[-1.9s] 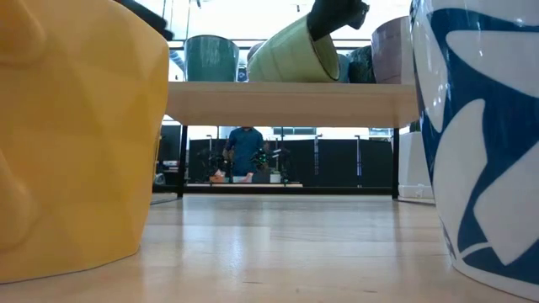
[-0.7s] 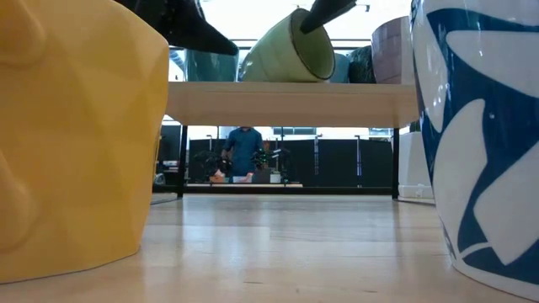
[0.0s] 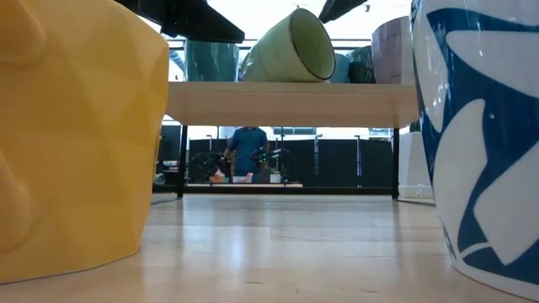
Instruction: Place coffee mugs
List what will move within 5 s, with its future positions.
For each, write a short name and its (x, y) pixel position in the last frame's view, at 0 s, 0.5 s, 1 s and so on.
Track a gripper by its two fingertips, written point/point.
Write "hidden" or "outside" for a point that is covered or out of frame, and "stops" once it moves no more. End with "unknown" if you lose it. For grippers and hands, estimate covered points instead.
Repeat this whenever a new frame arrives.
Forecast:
green and white mug: (290, 50) (289, 50) (275, 55) (275, 52) (286, 41) (297, 39) (307, 35) (305, 32) (306, 34) (308, 37) (311, 40)
left gripper: (243, 39)/(242, 35) (243, 39)/(242, 35) (234, 35)/(232, 30) (228, 32)/(227, 28) (221, 19)/(218, 14) (220, 18)/(217, 13) (228, 29)/(226, 22) (237, 45)/(235, 37) (237, 47)/(235, 39) (235, 46)/(232, 38) (233, 44)/(230, 36)
right gripper: (323, 22)/(320, 18) (317, 7)/(312, 3) (293, 33)/(291, 18) (284, 31)/(285, 14) (307, 6)/(310, 2) (321, 7)/(326, 2) outside outside outside outside (328, 4)/(334, 1)

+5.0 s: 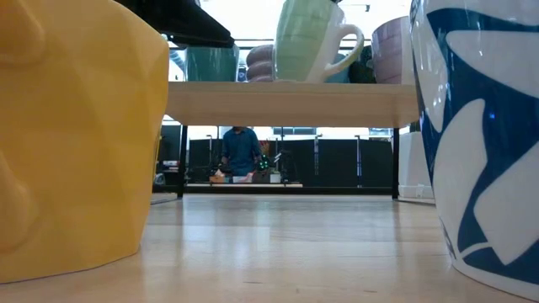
green and white mug: (311, 40) (308, 41) (304, 42) stops
left gripper: (233, 44)/(230, 36) (235, 49)/(232, 41) (237, 53)/(234, 47) (242, 50)/(240, 44) (249, 44)/(250, 37) (257, 63)/(257, 57) (267, 68)/(266, 64) (270, 63)/(268, 59) (272, 58)/(270, 54) (274, 54)/(272, 50) (275, 50)/(273, 45)
right gripper: (328, 4)/(334, 1) (328, 4)/(333, 1) (328, 4)/(331, 0) (328, 3)/(330, 0) outside (344, 4)/(345, 1) (347, 10)/(346, 5) (351, 29)/(341, 30) (341, 34)/(334, 24) (326, 27)/(324, 18) (311, 28)/(309, 23)

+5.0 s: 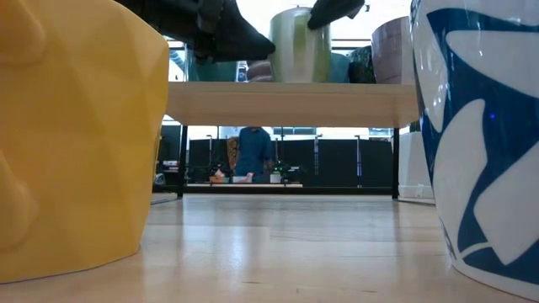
green and white mug: (301, 45) (300, 46) (301, 46) (305, 47) (306, 47) (306, 47) (306, 47) (308, 48) (313, 49) (318, 50) (319, 50)
left gripper: (275, 50)/(273, 45) (275, 49)/(273, 45) (276, 47)/(275, 43) (279, 42)/(278, 38) (279, 44)/(278, 40) (261, 47)/(261, 39) (242, 48)/(244, 37) stops
right gripper: (311, 28)/(309, 23) (324, 27)/(321, 23) (334, 26)/(331, 23) (336, 3)/(333, 0) outside outside (286, 25)/(282, 14) (294, 31)/(290, 22) (307, 35)/(304, 27) (321, 40)/(319, 31) (323, 35)/(318, 27)

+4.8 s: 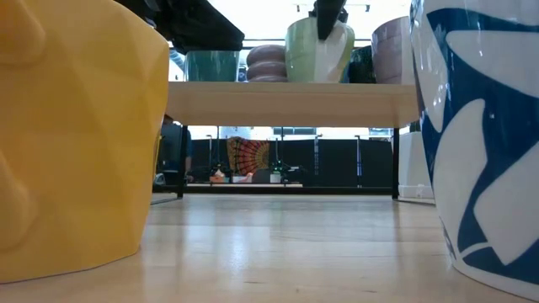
green and white mug: (319, 50) (319, 50) (319, 50) (317, 49) (315, 49) (314, 49) (322, 48) (322, 48) (323, 49) (330, 49) (336, 50)
left gripper: (241, 46)/(243, 35) (252, 56)/(254, 45) (259, 63)/(262, 54) (267, 61)/(270, 53) (275, 58)/(278, 50) (283, 55)/(285, 48) (294, 52)/(297, 45) (296, 49)/(298, 42) (298, 56)/(300, 49) (307, 63)/(309, 56) (300, 56)/(303, 48)
right gripper: (323, 39)/(320, 31) (324, 26)/(313, 18) (320, 13)/(316, 9) (326, 15)/(321, 12) (333, 20)/(326, 17) (341, 24)/(331, 22) (351, 25)/(341, 24) (350, 25)/(339, 23) (340, 21)/(334, 20) stops

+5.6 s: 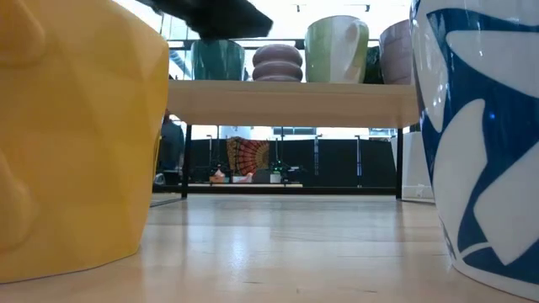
yellow faceted mug: (72, 135) (72, 135) (72, 135) (72, 135) (72, 135) (72, 135) (72, 135) (70, 134) (67, 134) (64, 133) (87, 80)
left gripper: (268, 34)/(272, 23) outside outside outside outside outside outside outside outside (21, 55)/(46, 51) outside

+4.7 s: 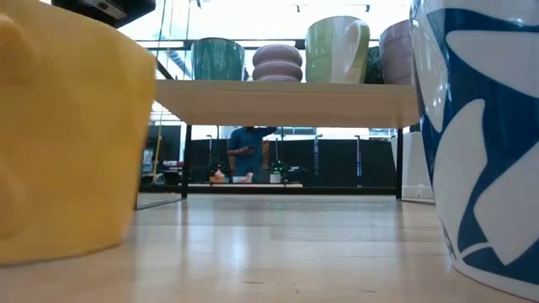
yellow faceted mug: (62, 133) (103, 45) (126, 3) (140, 12) (172, 25) (226, 26) (257, 36) (265, 44) (268, 46) (271, 47) (272, 48)
left gripper: (21, 55)/(46, 51) outside outside outside outside (195, 6)/(209, 2) (232, 23)/(244, 11) (247, 43)/(258, 28) (251, 44)/(262, 29) (254, 39)/(266, 26) (254, 30)/(267, 21)

